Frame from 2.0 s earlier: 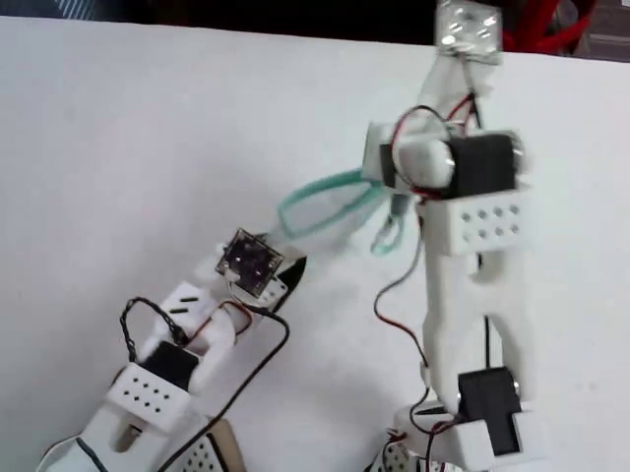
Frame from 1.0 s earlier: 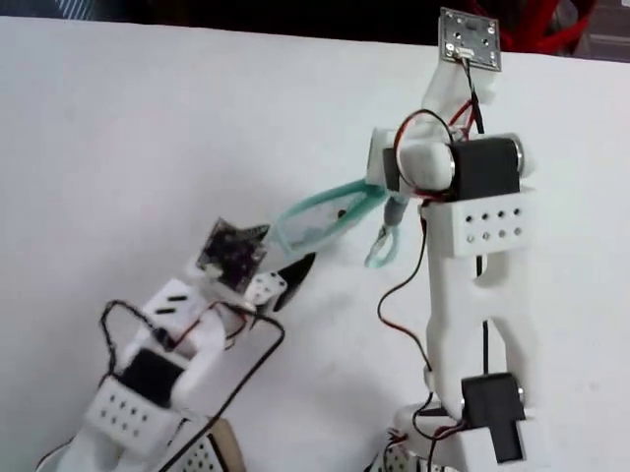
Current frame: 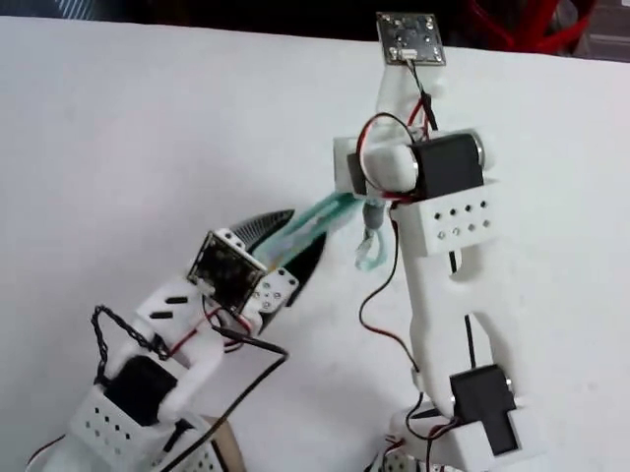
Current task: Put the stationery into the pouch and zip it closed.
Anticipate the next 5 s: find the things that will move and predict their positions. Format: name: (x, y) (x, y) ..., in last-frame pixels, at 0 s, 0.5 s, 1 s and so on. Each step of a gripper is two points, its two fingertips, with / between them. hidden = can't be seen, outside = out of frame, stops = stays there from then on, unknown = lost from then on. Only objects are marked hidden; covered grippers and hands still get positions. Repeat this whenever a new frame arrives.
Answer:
clear pouch with teal zipper: (308, 231) (299, 206) (292, 197) (299, 202) (309, 211) (311, 213) (312, 214) (314, 214) (308, 212) stops
left gripper: (294, 209)/(328, 231) (280, 206)/(297, 209) (273, 197)/(290, 200) (282, 199)/(298, 203) (294, 206)/(308, 211) (297, 207)/(310, 212) (298, 209)/(312, 214) (299, 210)/(313, 215) (297, 208)/(312, 213) stops
right gripper: (360, 191)/(375, 187) (396, 155)/(435, 152) (373, 147)/(413, 141) (355, 154)/(389, 148) (353, 169)/(379, 161) (349, 171)/(370, 164) (352, 174)/(368, 168) (349, 183)/(371, 176) (324, 195)/(362, 183) (380, 199)/(418, 192) (346, 214)/(382, 203)

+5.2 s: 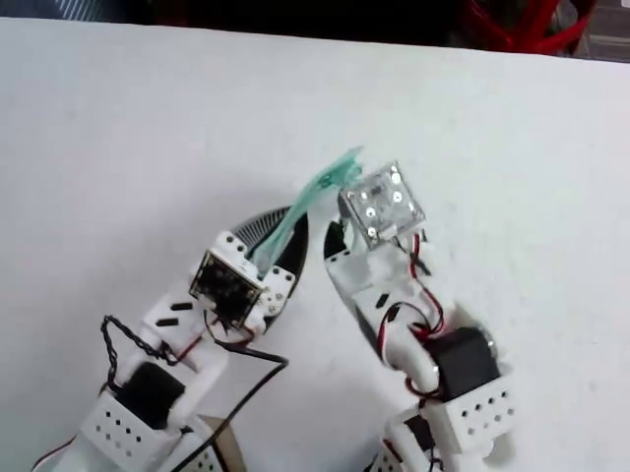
clear pouch with teal zipper: (305, 209) (305, 211) (308, 216) (307, 219) (312, 211) (316, 203) (331, 206) (336, 210) (324, 207) (314, 202) (315, 198)
left gripper: (292, 206)/(307, 211) (294, 206)/(312, 214) (282, 203)/(328, 224) (281, 212)/(319, 230) (267, 213)/(310, 232) (253, 214)/(302, 234) (282, 221)/(323, 240) (301, 232)/(339, 253) (284, 228)/(331, 253) (265, 214)/(319, 242) (264, 203)/(315, 229)
right gripper: (333, 220)/(367, 207) (328, 206)/(350, 201) (360, 190)/(382, 188) (360, 189)/(385, 183) (362, 184)/(384, 182) (364, 179)/(383, 180) (367, 179)/(386, 180) (367, 179)/(386, 180) (358, 180)/(376, 181) (350, 181)/(369, 182) (348, 181)/(368, 182)

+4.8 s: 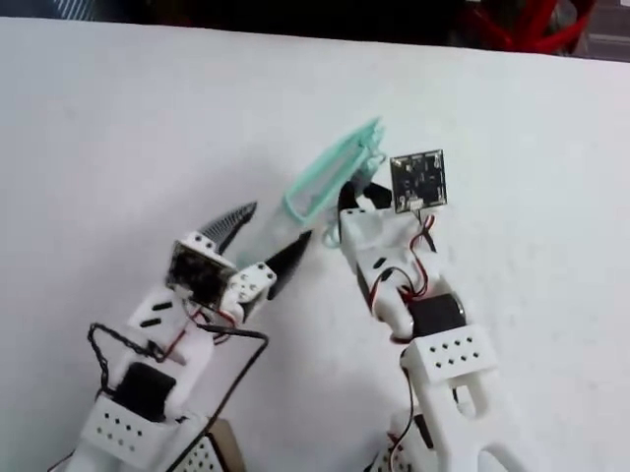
clear pouch with teal zipper: (313, 200) (319, 195) (341, 200) (321, 183) (300, 207) (302, 221) (310, 234) (313, 239) stops
left gripper: (257, 202)/(313, 229) (274, 206)/(317, 229) (298, 229)/(321, 248) (279, 214)/(304, 227) (267, 218)/(292, 231) (274, 229)/(297, 244) (286, 242)/(307, 258) (290, 247)/(311, 264) stops
right gripper: (348, 181)/(368, 182) (348, 181)/(368, 182) (363, 180)/(381, 181) (343, 177)/(357, 177) (334, 210)/(350, 207) (367, 214)/(389, 213) (411, 211)/(439, 213) (374, 224)/(392, 220) (363, 219)/(376, 216) (354, 211)/(366, 208) (364, 184)/(375, 181)

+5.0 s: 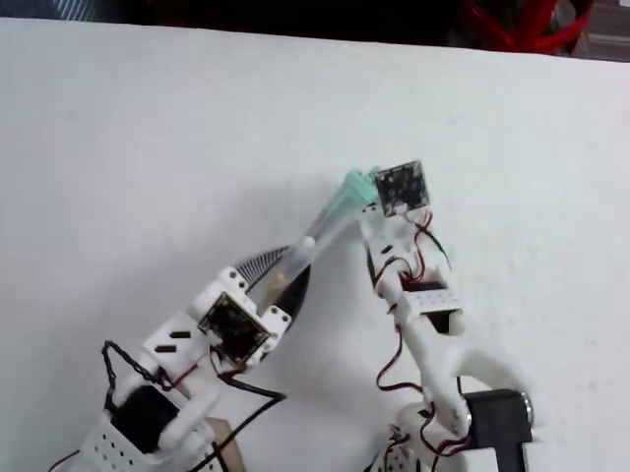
clear pouch with teal zipper: (313, 239) (314, 238) (316, 237) (316, 239) (316, 238) (316, 238) (316, 238) (320, 240) (325, 237) (331, 236) (338, 239)
left gripper: (290, 246)/(311, 263) (290, 246)/(311, 263) (291, 247)/(311, 264) (291, 247)/(312, 265) (291, 247)/(312, 265) (291, 247)/(312, 265) (291, 248)/(313, 265) (294, 249)/(314, 268) (295, 250)/(316, 269) (301, 248)/(324, 267) (311, 246)/(338, 264)
right gripper: (364, 184)/(375, 181) (396, 171)/(409, 168) (400, 173)/(410, 173) (402, 182)/(410, 181) (383, 195)/(394, 193) (363, 207)/(378, 205) (386, 188)/(398, 183) (398, 191)/(409, 186) (405, 194)/(416, 191) (401, 197)/(415, 194) (391, 206)/(407, 204)

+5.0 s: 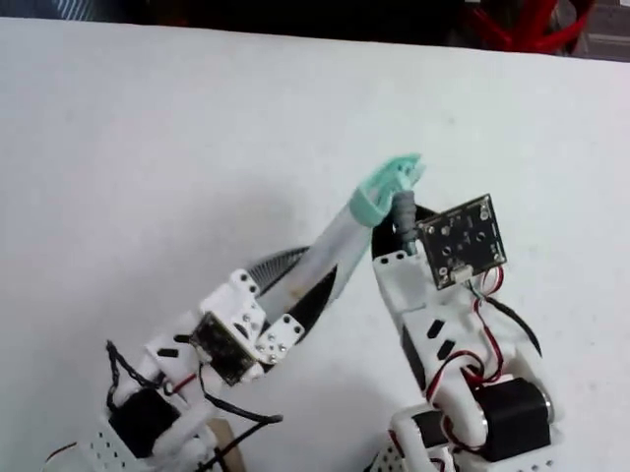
clear pouch with teal zipper: (338, 239) (342, 238) (347, 230) (348, 241) (347, 247) (348, 246) (349, 246) (348, 245) (345, 244) (339, 237) (329, 226)
left gripper: (311, 246)/(338, 264) (313, 247)/(336, 268) (307, 247)/(330, 273) (307, 256)/(330, 286) (304, 259)/(327, 288) (302, 259)/(328, 288) (302, 259)/(329, 290) (301, 259)/(328, 290) (300, 260)/(328, 290) (284, 254)/(317, 283) (256, 244)/(297, 269)
right gripper: (391, 206)/(407, 204) (393, 209)/(409, 206) (364, 231)/(386, 226) (332, 267)/(357, 256) (312, 297)/(336, 282) (330, 295)/(356, 283) (394, 270)/(439, 235) (414, 215)/(455, 165) (394, 195)/(413, 142) (384, 207)/(394, 170) (380, 225)/(390, 209)

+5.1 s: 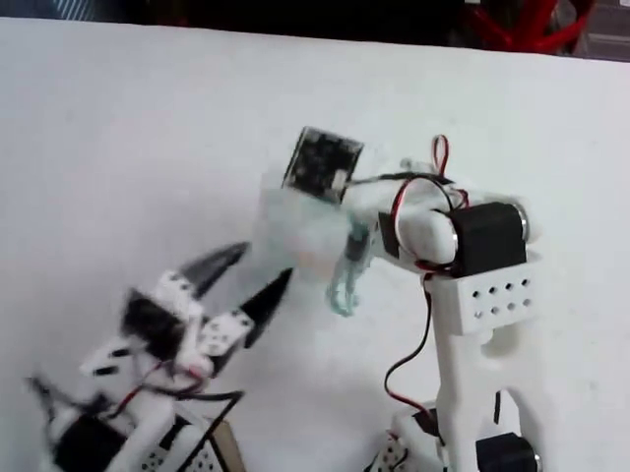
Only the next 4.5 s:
clear pouch with teal zipper: (327, 224) (311, 197) (295, 208) (286, 216) (281, 218) (275, 215) (285, 215) (305, 225) stops
left gripper: (250, 242)/(293, 266) (255, 234)/(305, 264) (256, 222)/(303, 249) (253, 216)/(294, 239) (249, 222)/(281, 238) (242, 218)/(265, 229) (240, 193)/(257, 210) (239, 165)/(255, 188) (228, 155)/(244, 179) (198, 147)/(214, 171)
right gripper: (379, 228)/(390, 216) (338, 231)/(350, 221) (313, 236)/(327, 226) (301, 241)/(316, 230) (296, 242)/(311, 231) (289, 238)/(305, 229) (299, 245)/(315, 232) (321, 265)/(338, 247) (332, 261)/(350, 245) (333, 265)/(352, 246)

